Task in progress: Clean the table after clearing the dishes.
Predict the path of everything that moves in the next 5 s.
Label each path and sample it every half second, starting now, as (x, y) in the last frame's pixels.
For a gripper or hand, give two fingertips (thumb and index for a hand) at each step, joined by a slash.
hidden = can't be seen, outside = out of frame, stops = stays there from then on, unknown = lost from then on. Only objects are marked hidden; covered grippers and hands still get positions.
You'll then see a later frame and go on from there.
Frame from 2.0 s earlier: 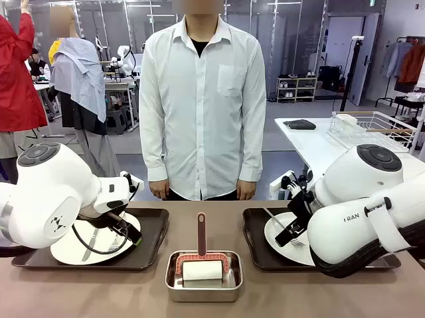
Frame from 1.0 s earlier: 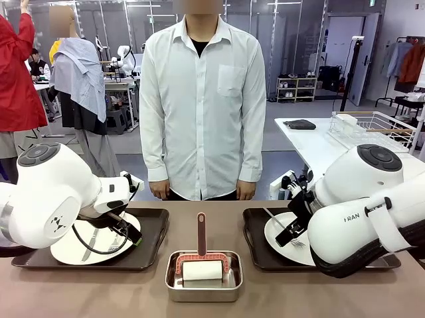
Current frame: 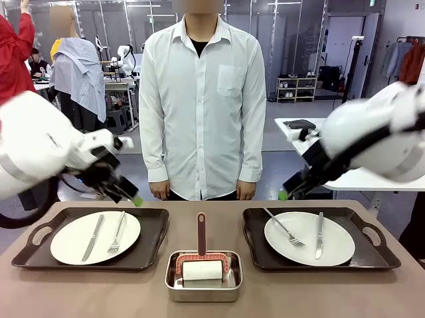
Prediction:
dark brown tray: (94, 238) (94, 238) (94, 238) (94, 238) (94, 238) (94, 238) (94, 237) (131, 211) (212, 173) (275, 146) (306, 145)
white plate: (96, 238) (96, 238) (96, 238) (96, 238) (96, 238) (96, 238) (96, 237) (131, 208) (211, 171) (274, 144) (302, 143)
silver knife: (93, 238) (93, 238) (93, 238) (93, 238) (93, 238) (93, 238) (93, 237) (129, 208) (208, 171) (276, 146) (304, 144)
silver fork: (117, 234) (117, 234) (117, 234) (117, 234) (117, 234) (117, 234) (117, 233) (149, 204) (220, 167) (272, 142) (300, 140)
hand on the left: (167, 194)/(164, 199) (168, 194)/(165, 199) (169, 194)/(166, 200) (171, 195)/(168, 200) (139, 198)/(135, 203) (75, 206)/(66, 211) (52, 216)/(42, 220) (78, 200)/(70, 204) (175, 174)/(170, 181) (264, 154)/(260, 162) (313, 153)/(309, 160)
hand on the right: (238, 195)/(242, 200) (238, 195)/(242, 200) (239, 196)/(243, 200) (243, 196)/(247, 201) (225, 201)/(230, 207) (179, 209)/(184, 219) (165, 214)/(171, 221) (183, 188)/(189, 194) (226, 155)/(233, 156) (255, 135)/(260, 133) outside
robot's left gripper: (141, 209)/(122, 203) (66, 167)/(60, 182) outside outside outside outside outside outside outside outside (98, 155)/(82, 163)
robot's right gripper: (302, 195)/(281, 201) (357, 177)/(348, 156) outside outside stops

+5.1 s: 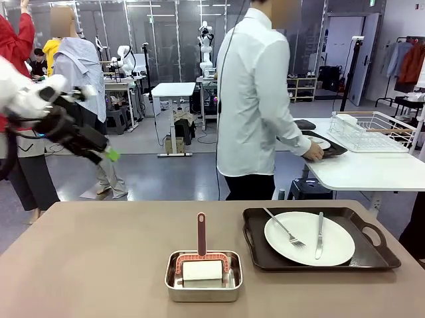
pink lint roller: (202, 257) (202, 257) (202, 257) (202, 257) (202, 257) (202, 257) (202, 257) (202, 257) (202, 257) (196, 248) (182, 224)
silver knife: (309, 144) (312, 142) (315, 140) (315, 140) (315, 140) (317, 130) (316, 100) (315, 101) (314, 94) (318, 92) (331, 98)
dark grey cloth: (300, 125) (300, 125) (300, 125) (299, 124) (298, 123) (306, 107) (312, 100) (313, 100) (313, 96) (309, 95) (300, 98)
hand on the left: (323, 152)/(319, 160) (323, 147)/(319, 153) (319, 142)/(316, 149) (319, 140)/(315, 146) (318, 137)/(314, 142) (318, 129)/(314, 134) (316, 100)/(314, 107) (310, 99)/(308, 105) (311, 95)/(309, 102) (319, 94)/(317, 101) (335, 96)/(333, 103)
hand on the right: outside outside outside outside (287, 122)/(292, 125) outside (299, 94)/(306, 97) (300, 94)/(307, 96) (299, 90)/(307, 91) (298, 88)/(306, 87) outside
robot's left gripper: (114, 158)/(98, 162) (155, 195)/(148, 184) (158, 198)/(152, 186) (162, 196)/(159, 181) (192, 199)/(197, 188) (199, 214)/(202, 206) (202, 227)/(203, 220) (202, 236)/(204, 230) (203, 242)/(204, 237) (204, 242)/(204, 241) (203, 239)/(203, 238)

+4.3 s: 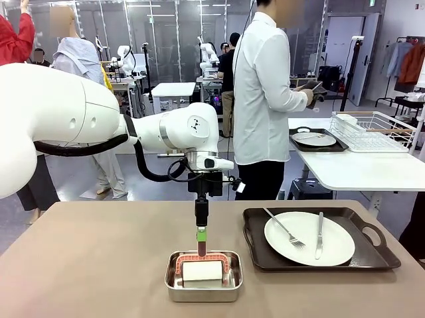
pink lint roller: (202, 257) (187, 234) (173, 210) (128, 209) (129, 239) (126, 240) (138, 236) (146, 234) (146, 238) (141, 240) (122, 239)
silver knife: (313, 89) (326, 96) (339, 102) (347, 116) hidden hidden hidden hidden hidden hidden hidden
silver fork: (311, 137) (311, 137) (311, 137) (311, 137) (311, 137) (311, 137) (312, 124) (309, 110) (307, 105) (310, 100) (311, 101)
dark grey cloth: (312, 94) (304, 97) (296, 100) (291, 103) (290, 106) (291, 107) (295, 109) (304, 110) (309, 108) (307, 104) (309, 104)
hand on the left: (312, 93)/(310, 100) (328, 95)/(326, 102) (345, 97)/(342, 104) (352, 109)/(349, 117) (342, 121)/(338, 127) (312, 135)/(308, 140) (314, 124)/(310, 129) (308, 109)/(306, 114) (305, 104)/(304, 110) (308, 99)/(306, 105) (307, 98)/(305, 105)
robot's left gripper: (203, 242)/(204, 239) (204, 242)/(204, 241) (195, 208)/(193, 207) (121, 197)/(117, 198) (121, 228)/(116, 229) (117, 228)/(113, 230) (133, 223)/(128, 226) (139, 222)/(135, 226) (140, 226)/(136, 231) (134, 230)/(130, 234) (115, 229)/(112, 234)

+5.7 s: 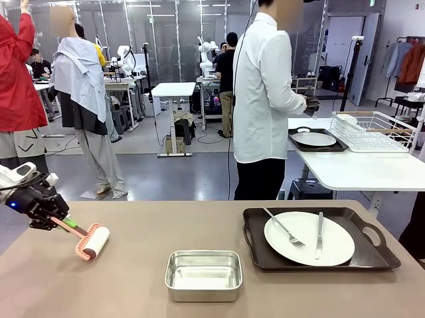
pink lint roller: (86, 238) (59, 230) (38, 221) (37, 209) (37, 213) (53, 200) (92, 189) (127, 205) (161, 221) (184, 235) (198, 249)
white plate: (313, 139) (313, 139) (313, 139) (313, 139) (313, 139) (313, 139) (314, 138) (315, 134) (317, 130) (315, 124) (313, 121)
silver fork: (309, 103) (328, 105) (344, 107) (344, 112) (343, 111) hidden hidden hidden hidden hidden hidden
dark grey cloth: (307, 105) (300, 104) (295, 103) (294, 107) (297, 110) (306, 118) (310, 124) (310, 124) (311, 124) (320, 126) (315, 121)
hand on the left: (305, 100)/(303, 107) (329, 101)/(326, 108) (348, 103)/(345, 110) (343, 111)/(341, 118) (324, 118)/(320, 126) (313, 122)/(310, 129) (311, 122)/(308, 129) (311, 121)/(308, 128) (311, 119)/(309, 126) (322, 119)/(319, 127) (317, 114)/(314, 122)
robot's left gripper: (75, 227)/(72, 231) (49, 225)/(44, 228) (29, 207)/(24, 209) (28, 196)/(22, 198) (29, 199)/(23, 201) (36, 193)/(31, 194) (99, 165)/(98, 162) (162, 201)/(165, 196) (171, 212)/(174, 207) (174, 215)/(177, 210) (200, 238)/(201, 234)

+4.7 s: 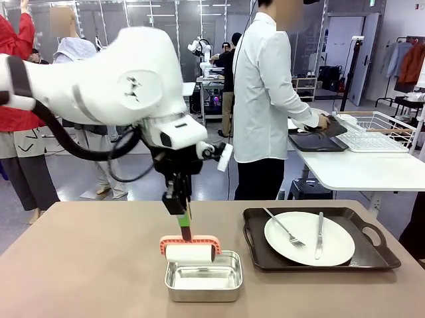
pink lint roller: (189, 240) (203, 255) (201, 256) stops
white plate: (313, 121) (313, 122) (315, 119) (314, 120) (316, 116) (331, 87) (369, 101) (391, 114) (392, 120) stops
dark grey cloth: (327, 127) (307, 117) (312, 122) (316, 121) (323, 123) (315, 127) (311, 128) (309, 128) (311, 126) (310, 118) (304, 114)
hand on the left: (329, 120)/(325, 127) (309, 111)/(307, 118) (312, 115)/(310, 123) (317, 113)/(314, 121) (325, 115)/(320, 124) (322, 119)/(317, 127) (317, 119)/(312, 128) (314, 119)/(308, 127) (316, 117)/(310, 124) (317, 111)/(313, 118) (309, 111)/(306, 118)
hand on the right: outside outside outside outside (303, 100)/(299, 104) (318, 85)/(315, 91) (361, 90)/(363, 89) (389, 95)/(396, 90) (371, 94)/(378, 91) (337, 89)/(341, 86) outside
robot's left gripper: (186, 225)/(188, 219) (204, 241)/(205, 237) (202, 243)/(203, 239) (202, 246)/(203, 241) (201, 246)/(203, 231) (201, 244)/(203, 227) (201, 243)/(203, 226) (201, 244)/(203, 227) (203, 215)/(199, 207) (164, 151)/(154, 162) (58, 137)/(53, 160)

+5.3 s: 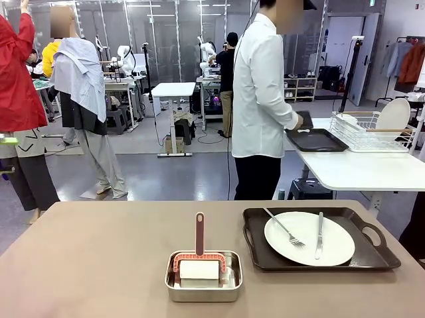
dark brown tray: (317, 239) (317, 239) (317, 239) (317, 239) (317, 239) (317, 239) (317, 239) (317, 239) (298, 225) (271, 202) (246, 175)
white plate: (309, 238) (309, 238) (309, 238) (309, 238) (309, 238) (309, 238) (309, 238) (309, 238) (293, 224) (268, 200) (244, 173)
silver knife: (319, 236) (319, 236) (319, 236) (319, 236) (319, 236) (319, 236) (319, 236) (319, 236) (303, 221) (278, 197) (253, 171)
silver fork: (286, 229) (286, 229) (286, 229) (286, 229) (286, 229) (286, 229) (286, 229) (286, 229) (271, 218) (250, 199) (230, 174)
hand on the left: (302, 120)/(299, 127) (283, 148)/(274, 151) (280, 159)/(269, 162) (273, 160)/(263, 163) (215, 170)/(208, 174) (177, 177)/(174, 183) (184, 186)/(183, 194) (217, 206)/(217, 216) (223, 206)/(221, 218) (219, 193)/(214, 207) (208, 167)/(204, 185)
hand on the right: outside outside outside outside (254, 165)/(256, 170) (245, 174)/(248, 179) (269, 190)/(275, 196) (347, 207)/(362, 214) (343, 202)/(355, 207) (312, 186)/(318, 188) (276, 160)/(280, 162)
robot's left gripper: (19, 143)/(15, 168) outside stops

